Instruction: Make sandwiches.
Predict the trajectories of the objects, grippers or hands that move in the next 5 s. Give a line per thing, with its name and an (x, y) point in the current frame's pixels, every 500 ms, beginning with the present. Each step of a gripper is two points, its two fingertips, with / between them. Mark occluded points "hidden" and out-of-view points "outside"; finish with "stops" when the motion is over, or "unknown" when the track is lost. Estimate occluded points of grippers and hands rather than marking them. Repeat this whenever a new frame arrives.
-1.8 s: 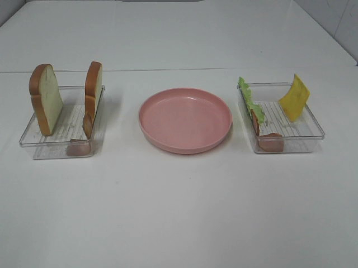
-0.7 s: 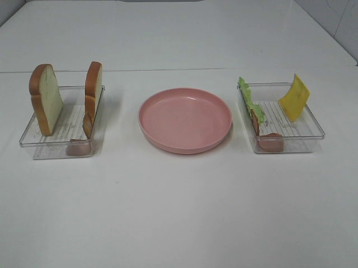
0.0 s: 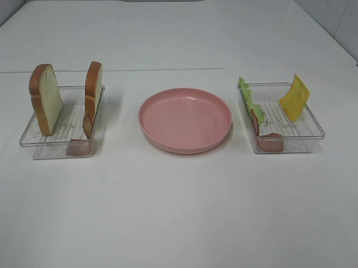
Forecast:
bread slice: (93, 97) (93, 97) (93, 97) (93, 97) (93, 97) (93, 97) (93, 97) (93, 97) (89, 82) (112, 40) (151, 33)
left gripper: outside outside outside outside (48, 34)/(106, 34) (66, 65)/(119, 69) (76, 79)/(114, 83) (82, 85)/(104, 89) (80, 62)/(95, 67) (100, 18)/(115, 23) (138, 8)/(152, 12)

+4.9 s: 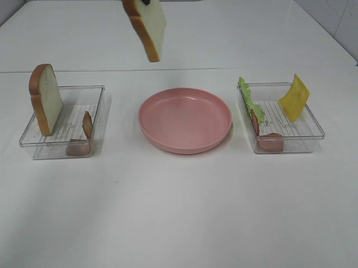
bread slice: (147, 26) (170, 61) (193, 97) (194, 109) (188, 115) (182, 121) stops
left gripper: (133, 0)/(147, 4) (155, 39)/(171, 43) (177, 78)/(194, 81) (171, 92)/(196, 92) (158, 100)/(194, 97) (145, 108)/(191, 102) (123, 65)/(172, 66) (86, 23)/(143, 28) outside outside outside

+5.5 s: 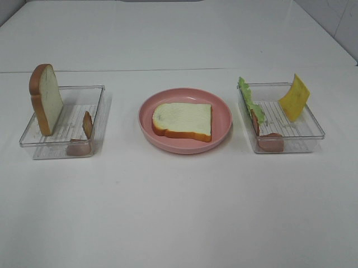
right gripper: outside outside outside outside outside outside outside outside outside (330, 56)/(357, 40) (283, 62)/(340, 45)

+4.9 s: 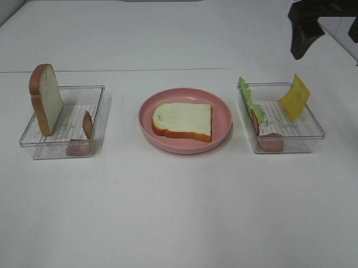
green lettuce leaf: (251, 103) (251, 103) (251, 103) (251, 103) (251, 103) (251, 103) (249, 101) (234, 84) (219, 68) (203, 61) (183, 88)
right gripper: (296, 59)/(356, 42) (243, 74)/(293, 57) (228, 93)/(274, 77) (224, 94)/(268, 78) (225, 99)/(268, 86) (234, 104)/(259, 96) (240, 104)/(248, 101) (231, 87)/(239, 84) (223, 70)/(229, 66) (212, 62)/(218, 58) (193, 88)/(198, 84)

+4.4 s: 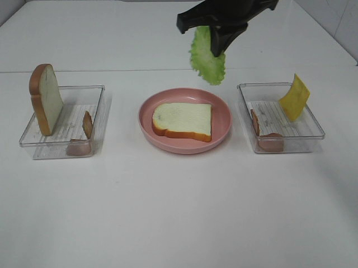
green lettuce leaf: (208, 55) (187, 83) (167, 111) (172, 115) (179, 115) (182, 115) stops
right gripper: (216, 56)/(222, 52) (197, 83)/(202, 78) (177, 109)/(182, 104) (185, 109)/(190, 105) (190, 110)/(195, 106) (186, 109)/(211, 88) (190, 85)/(229, 55) (221, 62)/(268, 35) (257, 93)/(310, 73) (253, 115)/(302, 99) (238, 132)/(281, 119)

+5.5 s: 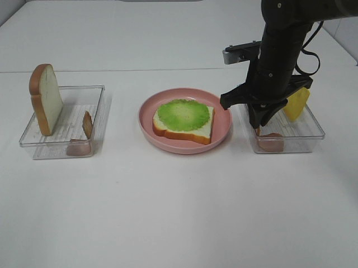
bacon strip: (262, 133) (264, 132) (270, 103) (220, 60) (169, 89) (161, 106) (166, 115) (167, 113) (169, 117) (173, 116) (174, 116)
right gripper: (255, 128)/(263, 126) (262, 128)/(267, 125) (276, 94)/(281, 90) (229, 51)/(234, 47) (172, 83)/(176, 79) (172, 96)/(176, 92) (180, 100)/(185, 97) (181, 96)/(185, 93) (186, 104)/(191, 100) (189, 104)/(193, 100) (193, 93)/(227, 63)

